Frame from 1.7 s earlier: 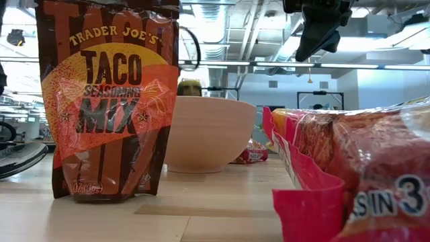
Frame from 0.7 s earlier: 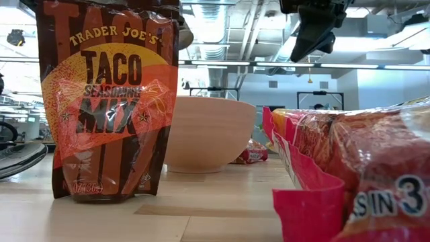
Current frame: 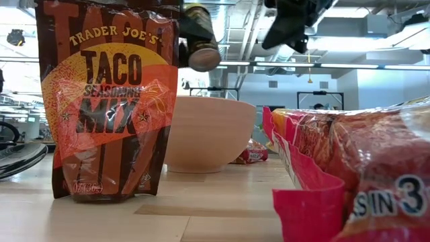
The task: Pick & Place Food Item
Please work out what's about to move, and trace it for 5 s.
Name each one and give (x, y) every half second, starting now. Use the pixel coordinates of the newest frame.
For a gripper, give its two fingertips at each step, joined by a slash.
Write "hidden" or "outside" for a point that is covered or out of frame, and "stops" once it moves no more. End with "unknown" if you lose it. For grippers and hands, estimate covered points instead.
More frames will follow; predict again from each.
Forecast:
dark seasoning jar with yellow lettering: (200, 38) (206, 38) (212, 38) (218, 32) (225, 22) (225, 25) (222, 30) stops
robot's left gripper: (212, 53)/(214, 32) (225, 55)/(227, 31) (225, 54)/(227, 30) (228, 49)/(229, 25) (237, 36)/(239, 11) (237, 36)/(240, 12) (232, 48)/(235, 24) stops
robot's right gripper: (264, 48)/(264, 48) (251, 8)/(251, 8) (252, 3)/(250, 13) outside/(240, 23) outside/(239, 25) outside/(229, 33) outside/(219, 36) (214, 0)/(215, 36) outside/(214, 32) outside/(214, 28) (213, 2)/(214, 26)

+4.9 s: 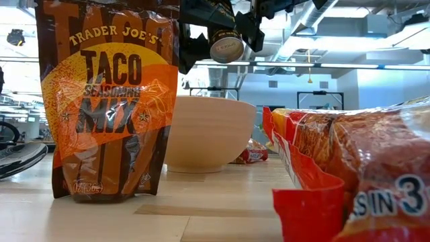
dark seasoning jar with yellow lettering: (222, 28) (222, 29) (228, 27) (243, 24) (258, 20) (266, 16) (271, 12) stops
robot's left gripper: (233, 46)/(235, 22) (233, 46)/(235, 22) (231, 50)/(233, 17) (212, 39)/(213, 3) (197, 16)/outside (176, 2)/outside outside (134, 6)/outside (132, 15)/(132, 2) (137, 35)/(138, 29) (132, 44)/(132, 43)
robot's right gripper: (213, 2)/(214, 25) (212, 3)/(214, 26) (212, 3)/(214, 26) (226, 12)/(227, 33) outside/(248, 19) outside/(252, 12) outside/(255, 5) stops

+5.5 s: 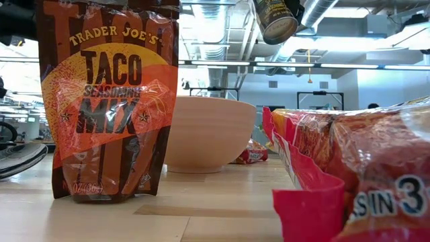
robot's right gripper: outside/(256, 5) outside outside outside outside outside outside outside outside stops

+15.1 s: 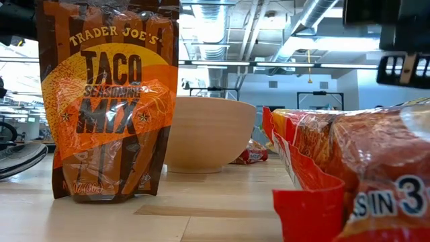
red and yellow ramen packet: (370, 168) (370, 168) (370, 168) (370, 168) (371, 169) (373, 169) (376, 167) (379, 163) (377, 140) (374, 113) (393, 77)
robot's right gripper: (409, 19)/(403, 40) (414, 58)/(413, 77) (427, 62)/(420, 105) outside outside outside outside outside outside outside outside

